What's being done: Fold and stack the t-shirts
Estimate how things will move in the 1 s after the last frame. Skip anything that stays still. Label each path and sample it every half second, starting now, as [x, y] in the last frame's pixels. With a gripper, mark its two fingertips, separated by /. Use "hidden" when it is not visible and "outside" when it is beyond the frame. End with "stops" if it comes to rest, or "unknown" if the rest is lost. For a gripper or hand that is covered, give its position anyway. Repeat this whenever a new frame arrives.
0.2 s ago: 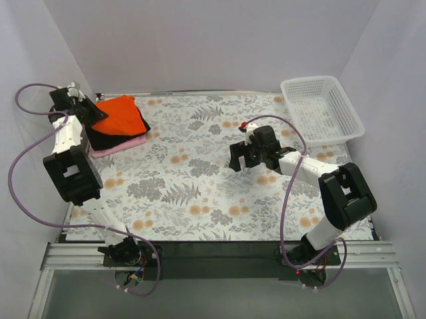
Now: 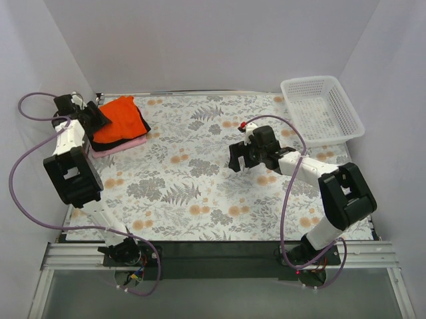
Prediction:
robot's left gripper: [102, 129]/[111, 122] [84, 130]/[102, 113] [115, 138]/[138, 125]
robot's right gripper: [229, 166]/[247, 158] [228, 162]/[247, 154] [234, 154]/[255, 145]

